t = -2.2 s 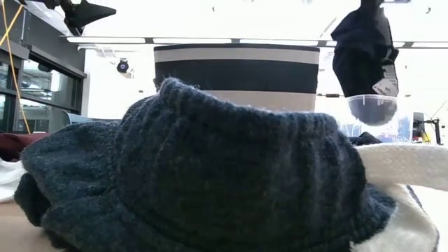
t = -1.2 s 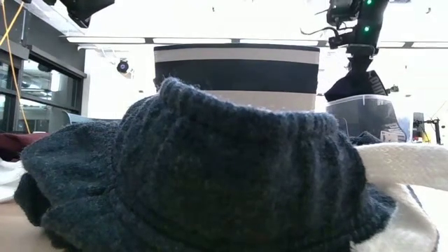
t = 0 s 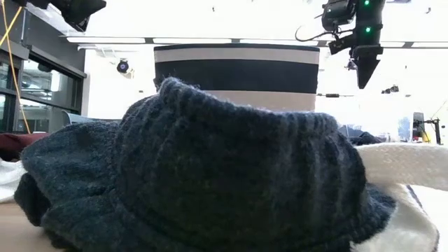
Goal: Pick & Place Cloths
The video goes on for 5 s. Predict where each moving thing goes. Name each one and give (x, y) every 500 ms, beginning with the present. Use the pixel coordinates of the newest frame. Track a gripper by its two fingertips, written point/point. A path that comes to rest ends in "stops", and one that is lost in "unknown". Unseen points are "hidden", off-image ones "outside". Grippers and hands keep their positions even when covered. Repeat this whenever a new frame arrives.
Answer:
navy shorts with white drawstring: (216, 175) (216, 175) (216, 175) (216, 175) (213, 174) (232, 160) (287, 127) (343, 93) (365, 65) (365, 48) (366, 62)
robot's left gripper: (104, 2)/outside (86, 9)/outside (82, 10)/outside (81, 12)/outside stops
robot's right gripper: (360, 89)/(360, 87) (379, 62)/(380, 71) (349, 14)/(341, 36) (327, 68)/(309, 85) (290, 153)/(271, 157) (285, 217)/(275, 208) (284, 192)/(283, 192) (348, 65)/(348, 65) (368, 25)/(368, 25) (363, 16)/(363, 16) (365, 13)/(365, 13)

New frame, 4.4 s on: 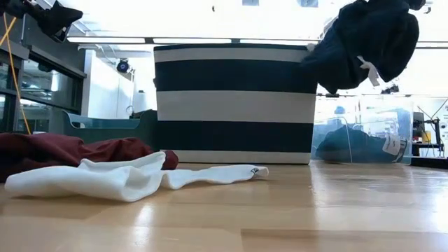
navy shorts with white drawstring: (365, 46) (366, 59) (367, 73) (367, 87) (365, 101) (363, 116) (362, 123) stops
robot's right gripper: (363, 17)/(363, 17) (364, 8)/(364, 8) (372, 40)/(372, 40) (355, 70)/(355, 70) (337, 98)/(337, 98) (340, 112)/(341, 112) (334, 101)/(348, 101) (340, 74)/(356, 78) (369, 46)/(386, 54) (424, 16)/(444, 28) outside

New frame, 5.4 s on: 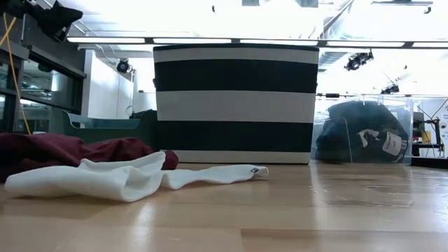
white sock with grey stripes: hidden hidden hidden hidden hidden hidden (251, 27) (237, 23) (220, 17) (206, 13) (202, 11)
robot's left gripper: (81, 14)/outside (81, 14)/outside (81, 14)/outside (81, 14)/outside (81, 14)/outside (81, 14)/outside (81, 12)/outside (81, 12)/outside outside outside outside
robot's right gripper: outside outside outside outside outside (429, 66)/(429, 66) (283, 4)/(283, 4) outside outside outside outside

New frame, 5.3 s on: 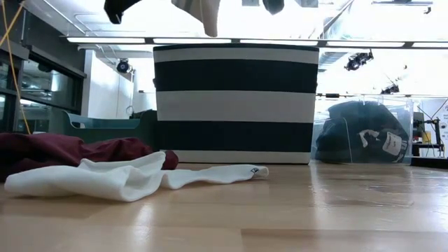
white sock with grey stripes: (200, 10) (200, 9) (196, 8) (196, 11) (200, 13) (200, 12) (194, 29) (130, 44) (120, 49) (110, 63) (118, 78)
robot's left gripper: outside outside outside outside outside outside outside outside outside outside (138, 7)/(138, 7)

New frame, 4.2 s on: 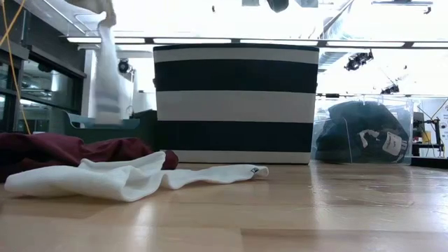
white sock with grey stripes: (105, 53) (113, 69) (121, 84) (129, 100) (121, 104) (114, 108) hidden hidden hidden hidden hidden
robot's left gripper: outside outside (141, 30)/(141, 30) (135, 77)/(135, 77) (126, 99)/(126, 99) (119, 96)/(129, 95) (124, 92)/(136, 86) (120, 62)/(125, 50) (118, 43)/(120, 29) (90, 58)/(85, 43) (79, 79)/(63, 66)
robot's right gripper: outside outside outside outside outside outside outside outside outside stops

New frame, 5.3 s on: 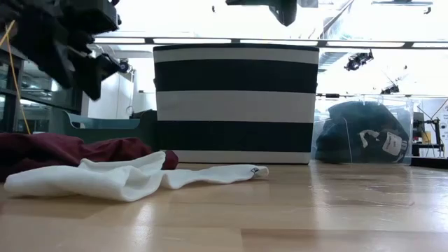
maroon garment: (77, 155) (78, 151) (91, 149) (116, 125) (161, 61) (192, 23) (199, 17) (202, 13) (201, 12) (199, 17) (228, 31)
robot's left gripper: (95, 97)/(68, 84) (102, 149)/(66, 147) (98, 174)/(83, 177) (100, 145)/(100, 145) (170, 32)/(170, 32) (186, 16)/(186, 15) (194, 6)/(193, 6) outside outside outside outside
robot's right gripper: outside outside/(228, 1) outside/(228, 2) outside/(242, 13) outside outside outside outside/(208, 3) outside/(203, 1) outside (224, 15)/(225, 18)

